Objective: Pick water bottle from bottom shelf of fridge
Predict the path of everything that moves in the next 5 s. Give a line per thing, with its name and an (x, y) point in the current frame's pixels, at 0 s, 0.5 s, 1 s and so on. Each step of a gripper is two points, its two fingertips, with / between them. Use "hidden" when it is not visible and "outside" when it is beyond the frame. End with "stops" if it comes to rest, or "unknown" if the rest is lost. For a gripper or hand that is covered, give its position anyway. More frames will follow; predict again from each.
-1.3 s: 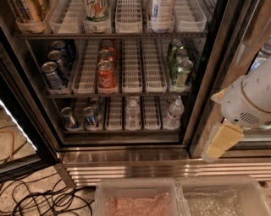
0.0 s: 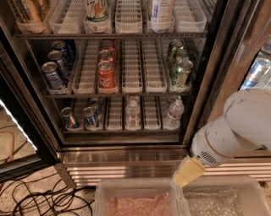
robot gripper with yellow fingers: (174, 186)/(193, 141) (166, 187)/(189, 148) (161, 184)/(186, 150) (156, 172)/(182, 148) (155, 162)/(182, 144) (153, 161)/(181, 143) (150, 161)/(177, 146) (150, 158)/(176, 147) (154, 148)/(181, 141) (147, 144)/(175, 140) (147, 138)/(174, 138)

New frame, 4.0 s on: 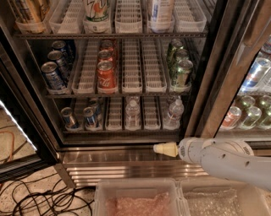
robot gripper with yellow fingers: (154, 148)/(181, 141) (147, 144)/(175, 140) (147, 138)/(174, 138) (150, 135)/(175, 135) (152, 133)/(176, 133) (154, 132)/(177, 131) (157, 130)/(179, 129) (159, 128)/(181, 126) (161, 124)/(182, 122) (161, 122)/(183, 120) (157, 122)/(186, 120)

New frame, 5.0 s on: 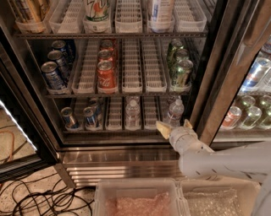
robot gripper with yellow fingers: (157, 122)/(186, 120) (157, 124)/(188, 122) (160, 124)/(189, 122) (163, 123)/(189, 122) (161, 124)/(182, 123) (153, 129)/(171, 127) (146, 136)/(165, 132) (147, 138)/(166, 134) (154, 133)/(173, 130) (159, 129)/(179, 127) (161, 125)/(181, 124)

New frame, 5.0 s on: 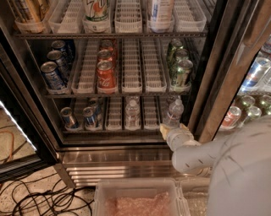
robot gripper with yellow fingers: (161, 125)/(181, 124) (163, 122)/(182, 122) (164, 120)/(183, 120) (164, 119)/(184, 119) (165, 117)/(184, 117) (165, 117)/(184, 117) (165, 117)/(184, 117) (164, 117)/(183, 116) (164, 115)/(183, 115) stops

